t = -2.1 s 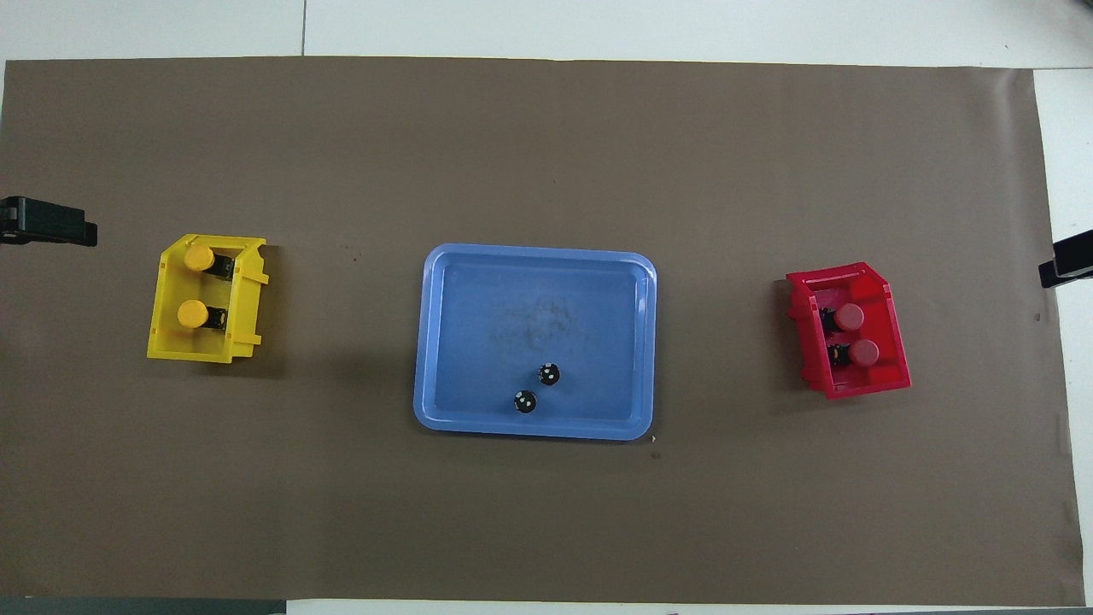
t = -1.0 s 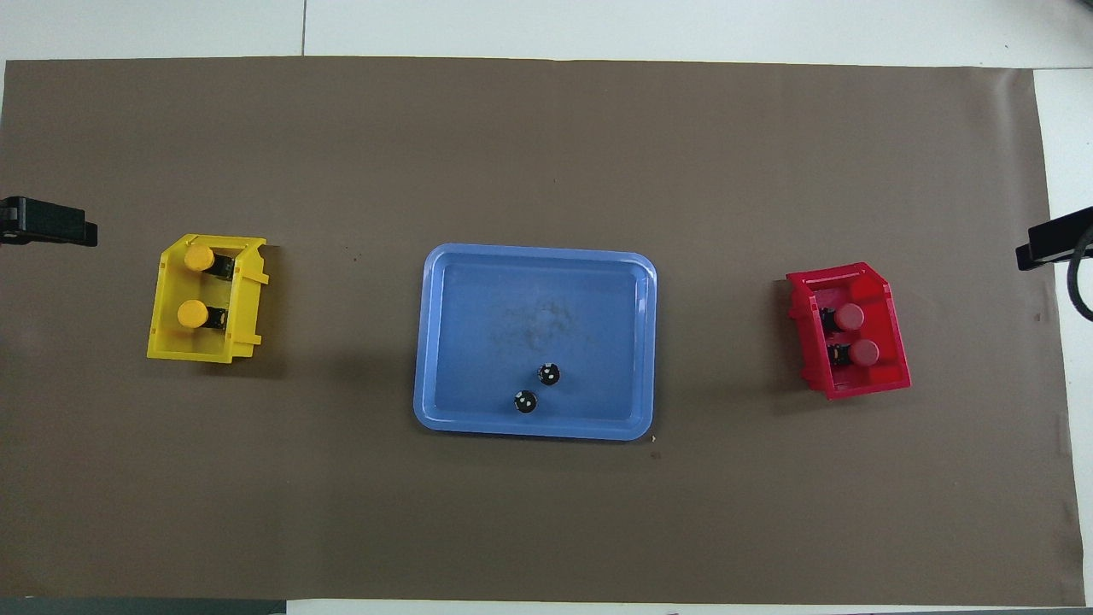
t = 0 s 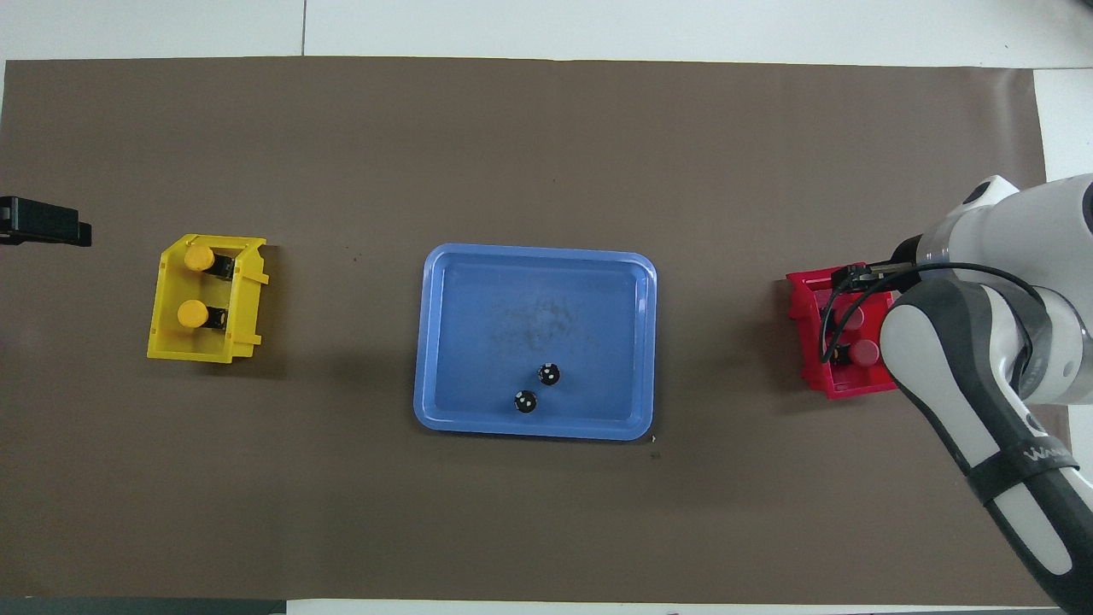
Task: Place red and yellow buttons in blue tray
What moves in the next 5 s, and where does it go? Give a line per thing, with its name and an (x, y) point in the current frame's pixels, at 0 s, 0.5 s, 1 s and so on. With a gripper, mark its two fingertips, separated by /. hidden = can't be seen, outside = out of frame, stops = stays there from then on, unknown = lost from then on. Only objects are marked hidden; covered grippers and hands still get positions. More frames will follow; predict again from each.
red button: (842, 318) (842, 318) (842, 318) (842, 318) (818, 280) (791, 237) hidden hidden hidden (548, 299) (548, 299)
yellow button: (208, 261) (208, 261) (208, 261) (208, 261) (208, 261) (208, 261) (208, 261) (208, 261) (208, 261) (195, 237) (349, 248)
robot's left gripper: (77, 233)/outside (77, 233)/outside (80, 242)/outside (84, 251)/outside (101, 253)/(13, 251) (181, 247)/(127, 246) (199, 245)/(152, 244) (212, 249)/(167, 248) (217, 254)/(179, 253) (194, 227)/(164, 227) (397, 240)/(367, 240)
robot's right gripper: (886, 282)/(841, 285) (873, 297)/(833, 301) (868, 305)/(831, 309) (860, 309)/(833, 313) (879, 285)/(850, 289) (731, 234)/(697, 232) (568, 286)/(539, 282) (563, 293)/(536, 288) (574, 284)/(527, 275) (768, 220)/(710, 219) (887, 315)/(837, 324)

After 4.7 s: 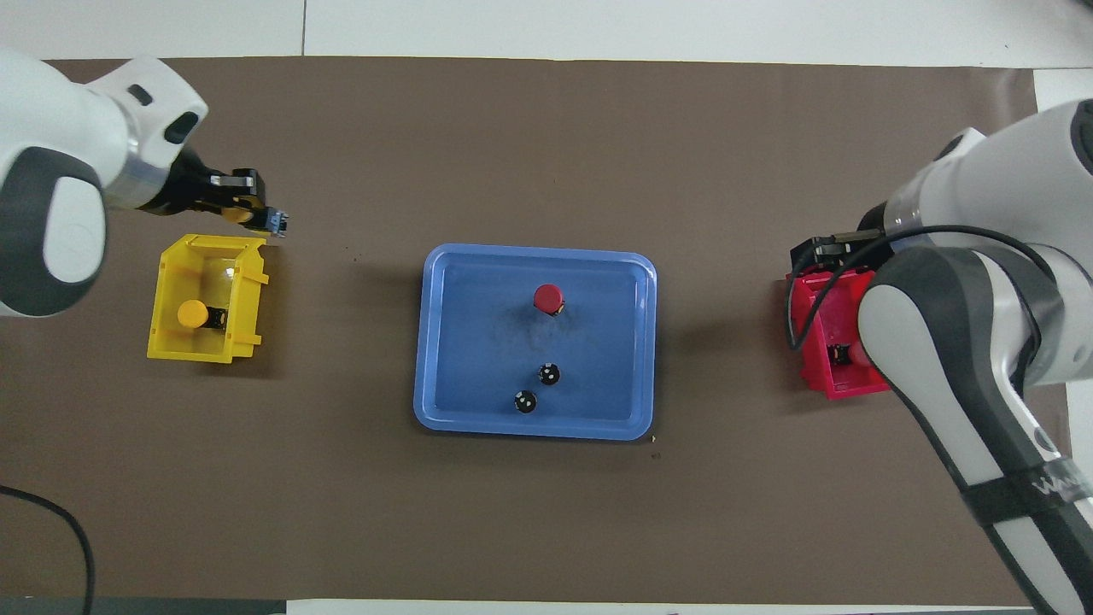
red button: (856, 354) (856, 354) (856, 354) (856, 354) (863, 353) (871, 352) hidden hidden (608, 294) stops
yellow button: (254, 217) (427, 273) (483, 296) (504, 306) stops
robot's left gripper: (276, 204)/(245, 206) (444, 265)/(415, 265) (510, 296)/(483, 297) (522, 288)/(461, 292) (402, 240)/(324, 251) (185, 202)/(102, 208) (152, 211)/(73, 221) (193, 266)/(135, 274) (207, 293)/(161, 298) (209, 303)/(164, 308) (204, 306)/(164, 311)
robot's right gripper: (864, 269)/(808, 273) (883, 328)/(835, 340) (889, 331)/(844, 343) (881, 343)/(839, 355) (873, 348)/(848, 355) (886, 309)/(857, 313) (654, 295)/(625, 291) (627, 293)/(600, 289) (626, 293)/(593, 287) (767, 245)/(692, 228) (1014, 256)/(922, 248)

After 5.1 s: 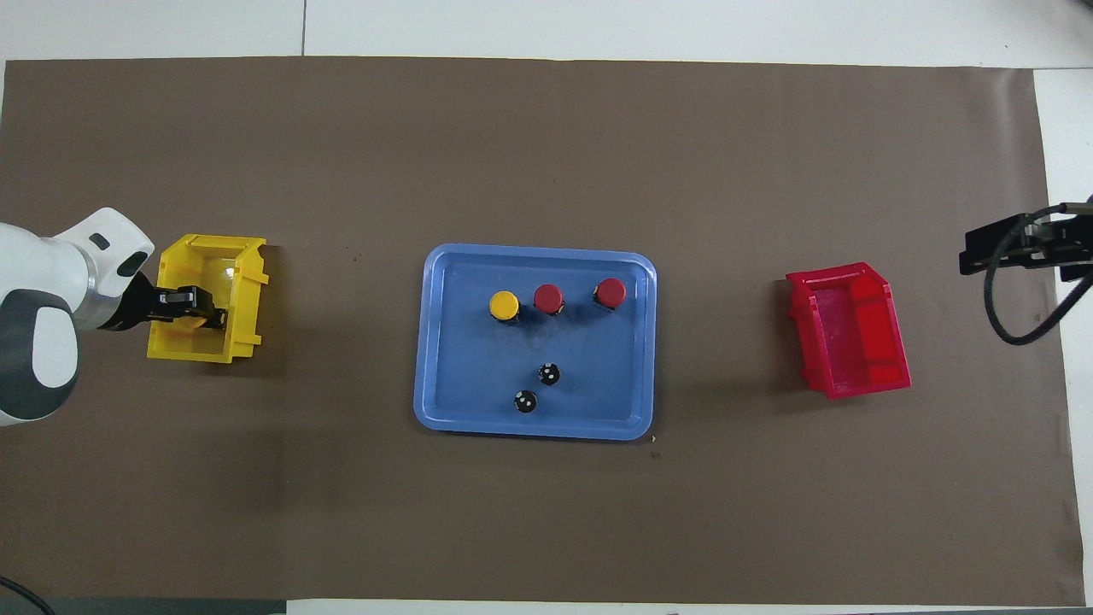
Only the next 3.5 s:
yellow button: (202, 316) (202, 314) (228, 257) (389, 272) hidden hidden (459, 294) (459, 294)
robot's left gripper: (206, 308)/(167, 312) (201, 309)/(174, 312) (229, 250)/(196, 252) (441, 276)/(412, 277) (465, 287)/(436, 287) (471, 294)/(442, 295) (459, 285)/(398, 288) (285, 248)/(206, 254)
robot's right gripper: (1068, 267)/(972, 261) outside/(1053, 277) outside/(1047, 280) stops

